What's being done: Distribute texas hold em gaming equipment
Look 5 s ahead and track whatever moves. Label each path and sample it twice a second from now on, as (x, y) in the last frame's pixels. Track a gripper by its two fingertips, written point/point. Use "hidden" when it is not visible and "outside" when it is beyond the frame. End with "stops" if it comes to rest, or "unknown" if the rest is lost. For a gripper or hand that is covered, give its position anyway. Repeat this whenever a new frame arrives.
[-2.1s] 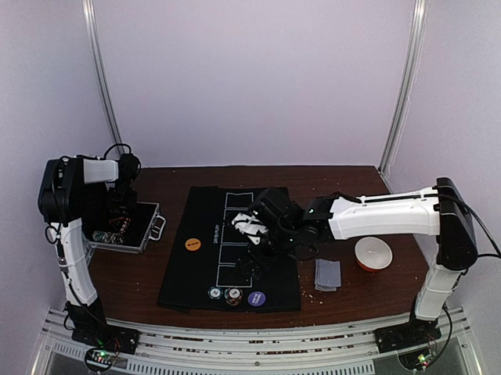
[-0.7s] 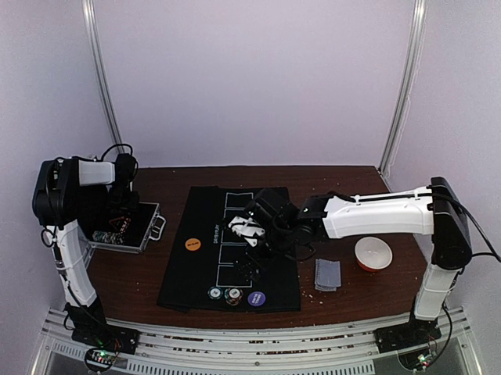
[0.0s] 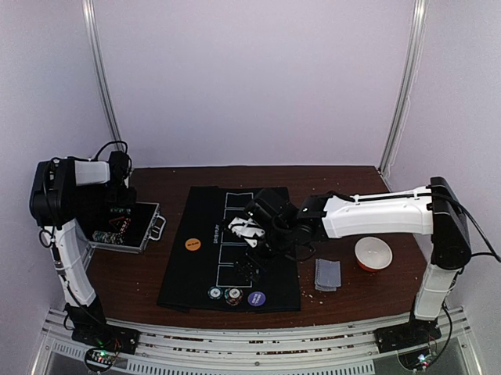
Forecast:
stack of poker chips: (120, 210) (120, 210) (118, 209) (115, 207) (129, 208) (157, 211) (184, 214) (187, 217) (186, 218) (186, 224) (185, 230)
left gripper: (111, 209)/(129, 210) (111, 209)/(129, 210) (111, 208)/(125, 208) (110, 206)/(121, 206) (125, 208)/(133, 206) (155, 214)/(161, 207) (183, 219)/(187, 208) (186, 222)/(189, 211) (185, 224)/(189, 213) (184, 230)/(188, 219) (183, 236)/(187, 225)
right gripper: (236, 268)/(253, 281) (236, 268)/(253, 281) (236, 268)/(253, 281) (236, 268)/(253, 281) (231, 263)/(248, 276) (220, 253)/(237, 265) (209, 243)/(226, 254) (195, 228)/(212, 236) (186, 226)/(202, 234) (185, 232)/(201, 240) (184, 238)/(200, 246)

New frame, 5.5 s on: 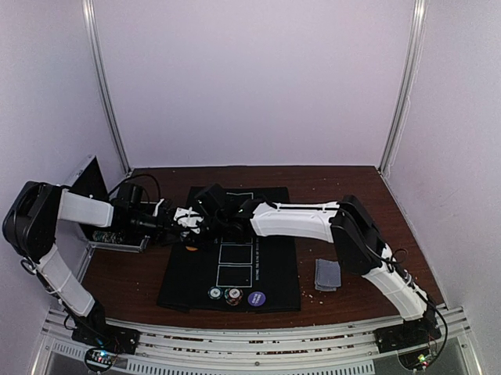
stack of poker chips: (185, 236) (184, 253) (184, 260) stops
left gripper: (182, 241)/(186, 231) (181, 258)/(186, 248) (181, 265)/(186, 255) (181, 266)/(186, 256) (180, 266)/(185, 256) (178, 266)/(184, 255) (177, 266)/(183, 255) (172, 264)/(178, 253) (165, 262)/(171, 250) (162, 261)/(169, 249) (160, 261)/(168, 249)
right gripper: (183, 244)/(199, 252) (182, 256)/(196, 264) (181, 262)/(195, 268) (181, 262)/(195, 268) (180, 260)/(195, 267) (178, 258)/(194, 265) (178, 259)/(194, 266) (178, 261)/(194, 268) (178, 263)/(194, 270) stops

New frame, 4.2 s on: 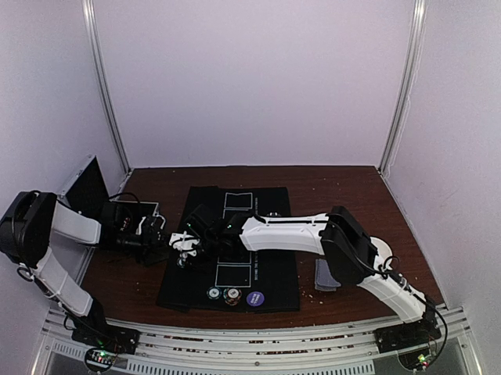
right gripper: (179, 263)/(194, 271) (179, 264)/(195, 272) (179, 264)/(195, 272) (179, 264)/(196, 273) (179, 265)/(198, 274) (180, 266)/(200, 276) (181, 264)/(202, 275) (196, 258)/(216, 270) (218, 256)/(233, 270) (208, 255)/(222, 272) (203, 253)/(216, 272)

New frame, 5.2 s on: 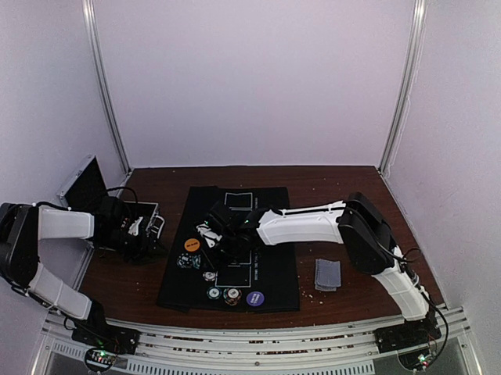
right gripper: (202, 252)/(215, 271) (207, 245)/(220, 263) (199, 261)/(215, 274) (196, 266)/(212, 275) (195, 264)/(210, 272) (198, 259)/(213, 267) (201, 252)/(217, 260) (202, 250)/(218, 258) (202, 252)/(218, 261) (209, 239)/(225, 250) (212, 249)/(225, 264)

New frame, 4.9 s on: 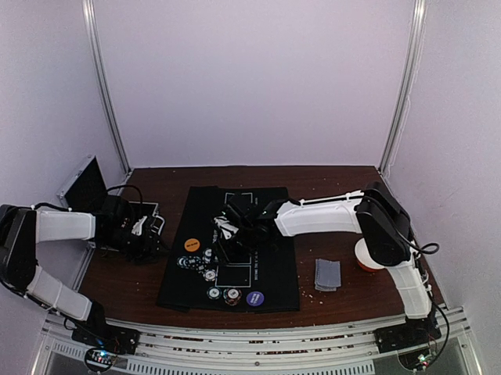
white and blue poker chip: (210, 275) (210, 275) (210, 275) (210, 275) (210, 275) (210, 275) (210, 275) (210, 276) hidden hidden (202, 256)
left gripper: (161, 259)/(171, 251) (163, 261)/(172, 254) (164, 263)/(172, 256) (162, 258)/(171, 252) (166, 254)/(175, 248) (169, 258)/(179, 251) (172, 262)/(182, 255) (189, 278)/(203, 273) (193, 278)/(207, 271) (193, 274)/(205, 264) (194, 260)/(206, 251)
right gripper: (214, 248)/(227, 263) (202, 250)/(214, 265) (191, 249)/(201, 265) (187, 244)/(197, 261) (216, 230)/(226, 247) (216, 231)/(224, 249) (207, 237)/(215, 254) (244, 218)/(251, 233) (256, 217)/(263, 232) (259, 222)/(266, 237) (260, 224)/(267, 239)

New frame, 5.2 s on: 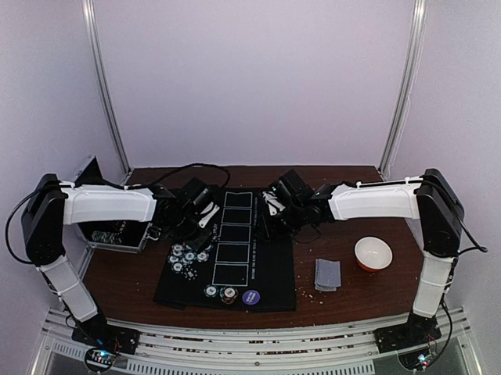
left gripper: (194, 252)/(207, 245) (199, 241)/(211, 241) (180, 237)/(193, 239) (179, 236)/(193, 238) (197, 253)/(207, 255) (185, 250)/(198, 254) (176, 248)/(189, 252) (178, 247)/(190, 252) (181, 273)/(193, 272) (172, 270)/(184, 273) (168, 248)/(179, 252)
right gripper: (260, 224)/(268, 239) (264, 226)/(272, 241) (265, 227)/(273, 242) (265, 227)/(273, 242) (265, 228)/(273, 243) (265, 230)/(275, 245) (265, 233)/(276, 247) (265, 234)/(277, 248) (265, 236)/(278, 249) (265, 236)/(279, 248) (268, 228)/(279, 241)

